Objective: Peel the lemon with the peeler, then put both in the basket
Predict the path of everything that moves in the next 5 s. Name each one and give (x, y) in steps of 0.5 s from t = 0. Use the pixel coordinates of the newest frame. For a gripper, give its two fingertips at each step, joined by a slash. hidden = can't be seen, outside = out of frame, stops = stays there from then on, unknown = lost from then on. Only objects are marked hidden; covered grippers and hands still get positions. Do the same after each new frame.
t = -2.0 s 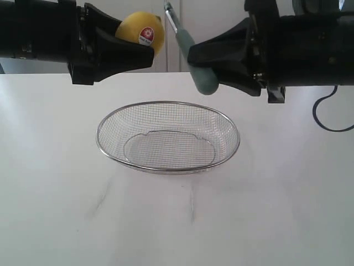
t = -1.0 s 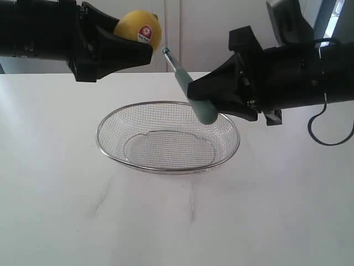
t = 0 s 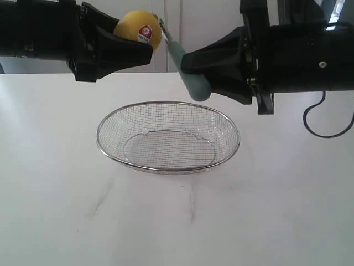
teal peeler: (186, 64) (190, 52) (190, 73) (189, 92) (185, 86) (186, 69) (192, 66) (204, 80) (218, 100) (225, 107) (226, 107)
robot's right gripper: (181, 64)/(188, 80) (185, 52)/(192, 68) (193, 77)/(202, 89) (185, 96)/(193, 107) (179, 83)/(186, 97) (182, 66)/(190, 81) (184, 63)/(192, 77) (198, 88)/(208, 96) (221, 113)/(233, 115) (224, 119)/(236, 119) (225, 115)/(236, 115)

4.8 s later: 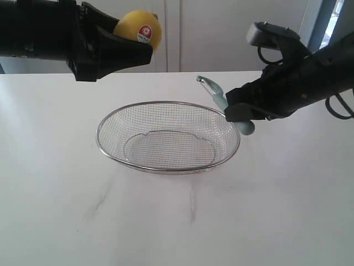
teal peeler: (226, 106) (225, 108) (213, 114) (201, 122) (198, 128) (178, 141) (161, 149) (156, 151) (152, 152) stops
robot's right gripper: (226, 118)/(237, 117) (223, 112)/(234, 111) (217, 129)/(227, 126) (201, 133)/(211, 128) (199, 142)/(208, 137) (198, 141)/(209, 135) (194, 142)/(213, 133) (194, 140)/(213, 130) (194, 113)/(214, 103) (205, 86)/(227, 74) (232, 102)/(247, 98)

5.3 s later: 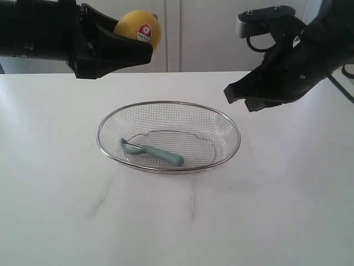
yellow lemon: (138, 33) (138, 33) (138, 33) (138, 33) (138, 33) (136, 32) (126, 55) (123, 84) (120, 101) (120, 109) (123, 119)
robot's left gripper: (137, 39)/(153, 54) (137, 39)/(153, 54) (137, 39)/(153, 54) (137, 39)/(153, 54) (137, 39)/(153, 54) (135, 38)/(152, 52) (119, 61)/(139, 73) (116, 90)/(136, 100) (112, 105)/(131, 115) (112, 111)/(131, 119) (116, 123)/(134, 130)
robot's right gripper: (249, 107)/(250, 107) (289, 117)/(289, 117) (314, 124)/(314, 124) (321, 125)/(321, 125) stops

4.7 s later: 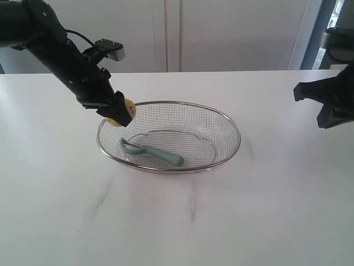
yellow lemon: (121, 112) (125, 123) (130, 125) (132, 121) (132, 121) (134, 125) (137, 129) (139, 134) stops
robot's left gripper: (113, 115)/(131, 123) (118, 126)/(136, 133) (123, 129)/(142, 135) (125, 125)/(145, 131) (125, 125)/(145, 130) (125, 122)/(147, 128) (127, 117)/(138, 119) (110, 128)/(112, 128) (73, 106)/(75, 106) (33, 102)/(35, 102) (10, 106)/(13, 107)

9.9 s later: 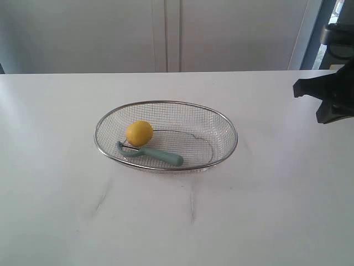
robot's right gripper: (320, 120)/(320, 120) (320, 120)/(320, 120) (320, 120)/(320, 120) (323, 107)/(323, 107) (339, 77)/(339, 77) outside outside outside outside outside outside

